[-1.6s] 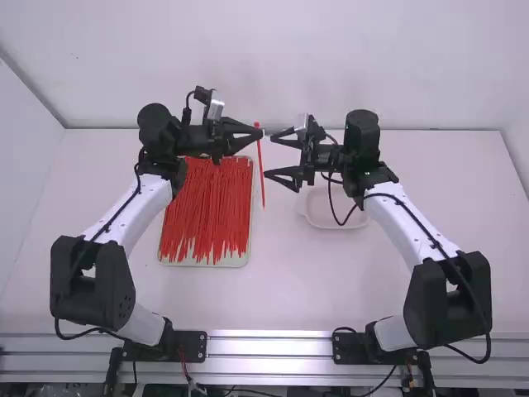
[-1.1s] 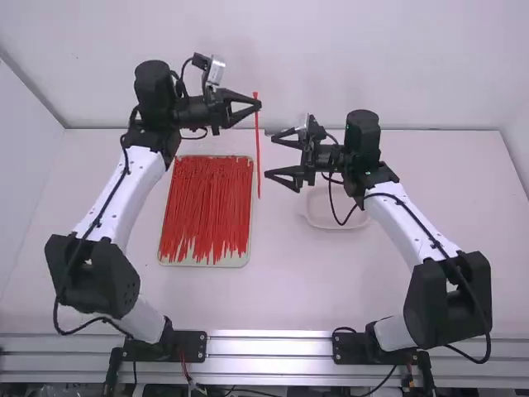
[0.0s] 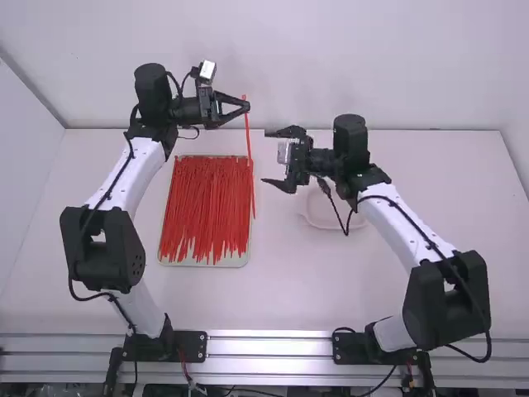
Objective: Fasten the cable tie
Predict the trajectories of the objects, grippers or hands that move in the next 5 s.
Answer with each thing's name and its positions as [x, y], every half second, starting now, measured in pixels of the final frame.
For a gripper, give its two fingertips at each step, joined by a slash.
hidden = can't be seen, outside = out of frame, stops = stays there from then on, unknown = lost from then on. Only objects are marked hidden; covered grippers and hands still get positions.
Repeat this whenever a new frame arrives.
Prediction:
robot's left gripper: [249, 105]/[249, 105] [249, 108]/[249, 108] [249, 108]/[249, 108] [249, 107]/[249, 107] [249, 106]/[249, 106] [249, 106]/[249, 106] [249, 113]/[249, 113] [250, 120]/[250, 120] stops
robot's right gripper: [262, 178]/[264, 137] [253, 183]/[247, 149] [252, 193]/[247, 170] [252, 193]/[250, 183] [252, 190]/[251, 187] [251, 189]/[251, 189] [251, 187]/[251, 187] [250, 182]/[250, 182] [250, 185]/[250, 185] [241, 192]/[241, 192] [246, 175]/[246, 175]

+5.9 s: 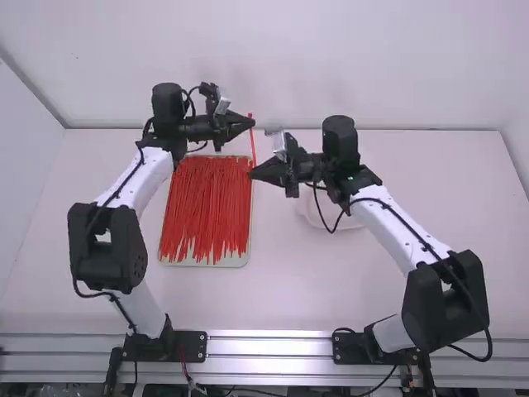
red cable tie: [253, 152] [251, 149] [250, 146] [255, 146] [257, 145] [259, 145] stops
robot's left gripper: [253, 121]/[253, 121] [253, 122]/[253, 122] [251, 122]/[251, 122] [251, 122]/[251, 122] [254, 123]/[254, 123] [259, 124]/[259, 124] stops
robot's right gripper: [248, 175]/[248, 175] [244, 169]/[244, 169] [249, 166]/[249, 166] [255, 162]/[255, 162] [258, 157]/[258, 157] [257, 155]/[257, 155] [260, 152]/[260, 152] stops

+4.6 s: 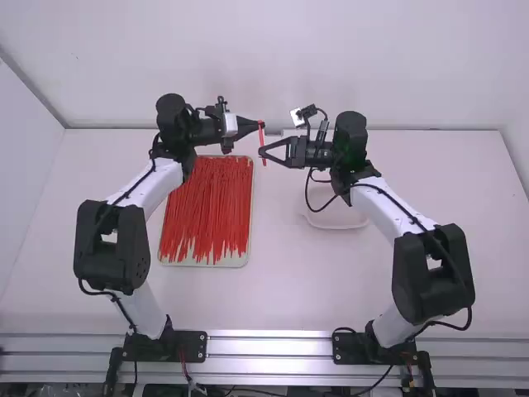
robot's left gripper: [263, 124]/[263, 124] [263, 124]/[263, 124] [263, 123]/[263, 123] [263, 124]/[263, 124] [263, 124]/[263, 124] [263, 124]/[263, 124] [264, 124]/[264, 124] [265, 125]/[265, 125] [270, 128]/[270, 128] [272, 132]/[272, 132] [272, 136]/[272, 136]

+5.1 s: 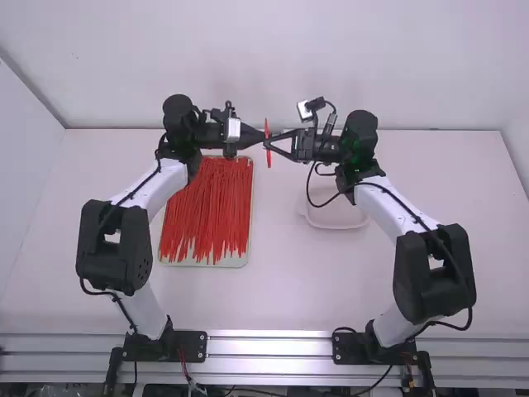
red cable tie: [268, 144] [270, 150] [271, 155] [273, 160] [276, 161] [278, 162] [281, 163] [285, 159] [290, 146] [290, 138] [278, 123]
robot's left gripper: [272, 137]/[272, 137] [273, 140]/[273, 140] [278, 150]/[278, 150] [278, 152]/[278, 152] [281, 152]/[281, 152] [283, 157]/[283, 157] [286, 165]/[286, 165] [287, 168]/[287, 168] [286, 170]/[286, 170] [287, 169]/[287, 169] [272, 147]/[272, 147]
robot's right gripper: [265, 142]/[265, 142] [268, 140]/[269, 141] [275, 134]/[277, 137] [275, 137]/[276, 138] [275, 138]/[275, 138] [277, 140]/[277, 140] [284, 137]/[284, 137] [291, 128]/[291, 128] [299, 106]/[299, 106] [304, 100]/[304, 101] [301, 114]/[303, 118]

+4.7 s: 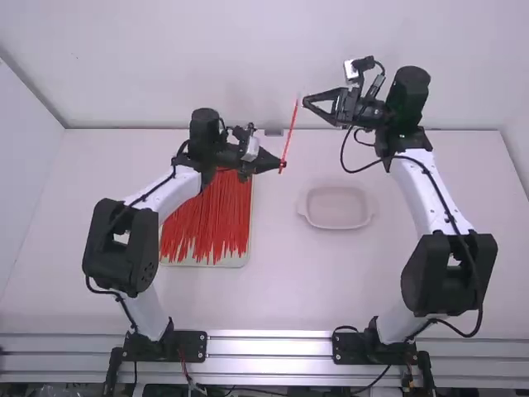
red cable tie: [288, 136] [271, 113] [273, 107] [279, 108] [288, 114] [298, 129] [308, 144] [321, 163] [328, 179] [329, 192] [331, 202]
robot's left gripper: [285, 163]/[285, 163] [272, 144]/[272, 144] [274, 138]/[274, 138] [284, 141]/[284, 141] [283, 131]/[284, 140] [272, 126]/[279, 149] [254, 151]/[263, 162] [252, 163]/[262, 173] [251, 166]/[262, 177] [251, 167]/[261, 178] [250, 170]/[261, 180]
robot's right gripper: [304, 102]/[304, 103] [291, 121]/[294, 124] [276, 127]/[279, 129] [277, 127]/[278, 128] [278, 129]/[278, 129] [285, 142]/[285, 142] [302, 159]/[302, 159] [314, 173]/[314, 173] [323, 191]/[323, 191] [322, 195]/[324, 195] [314, 197]/[343, 199]

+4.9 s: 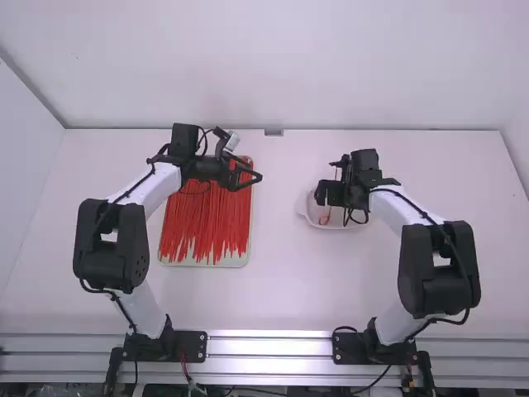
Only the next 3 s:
robot's left gripper: [251, 167]/[261, 178] [232, 166]/[251, 178] [208, 161]/[231, 168] [191, 160]/[212, 165] [169, 179]/[180, 180] [172, 213]/[172, 213] [176, 234]/[176, 234]
robot's right gripper: [314, 194]/[343, 196] [319, 194]/[350, 196] [332, 189]/[362, 188] [364, 189]/[389, 188] [372, 211]/[382, 210] [371, 235]/[371, 235] [376, 229]/[376, 229]

